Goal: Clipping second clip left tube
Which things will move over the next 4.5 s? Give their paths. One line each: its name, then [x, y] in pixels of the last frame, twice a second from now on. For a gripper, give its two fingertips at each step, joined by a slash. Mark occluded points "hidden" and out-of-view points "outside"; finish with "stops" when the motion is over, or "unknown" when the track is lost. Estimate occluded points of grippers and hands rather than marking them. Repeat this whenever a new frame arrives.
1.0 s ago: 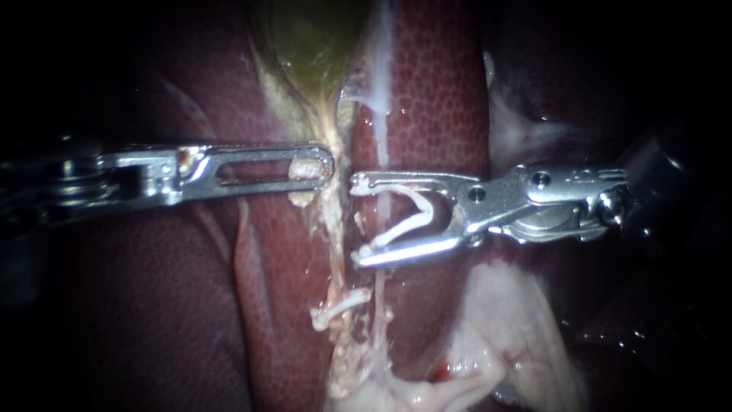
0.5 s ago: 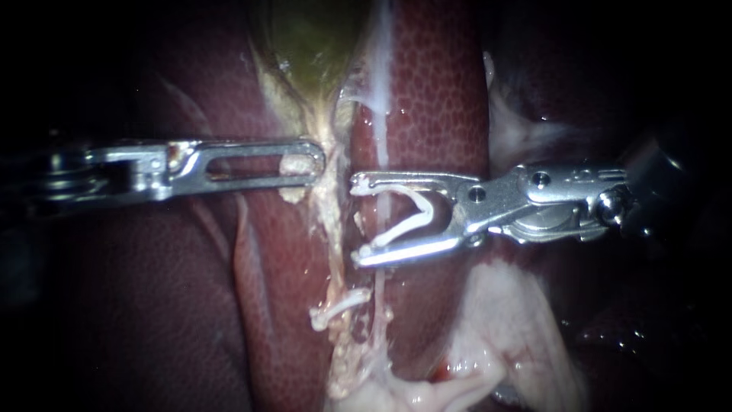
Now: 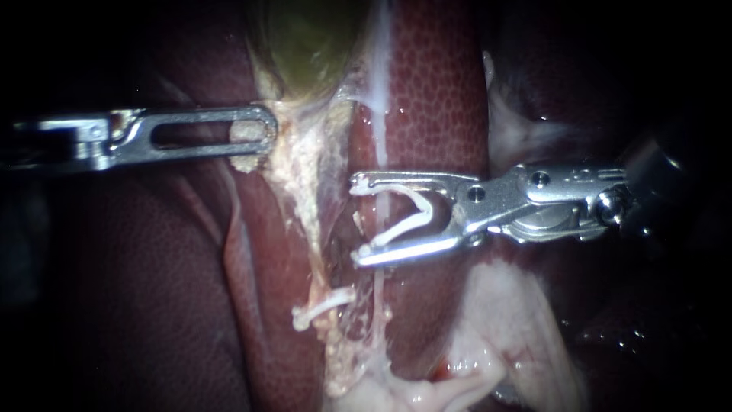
white surgical clip: [393, 214] [392, 213] [387, 217] [349, 251] [321, 274] [310, 289] [299, 304] [287, 315] stops
white surgical clip: [324, 306] [309, 301] [302, 299] [301, 299] [297, 300] [294, 304] [291, 309] [287, 312] [285, 315] [286, 322]
pale gallbladder duct: [312, 229] [293, 225] [284, 222] [284, 222] [278, 223] [278, 225] [278, 228] stops
left gripper: [277, 126]/[273, 134] [252, 114]/[249, 122] [239, 108]/[237, 116] [239, 109]/[237, 117] [237, 109]/[234, 117] [239, 110]/[237, 118] [242, 112]/[240, 120] stops
right gripper: [351, 180]/[353, 262] [350, 179]/[352, 262] [344, 183]/[347, 267] [310, 219]/[311, 295] [287, 243]/[282, 316] [275, 261]/[275, 332] [262, 279]/[268, 348] [250, 292]/[257, 360] [245, 301]/[250, 354] [244, 312]/[245, 330]

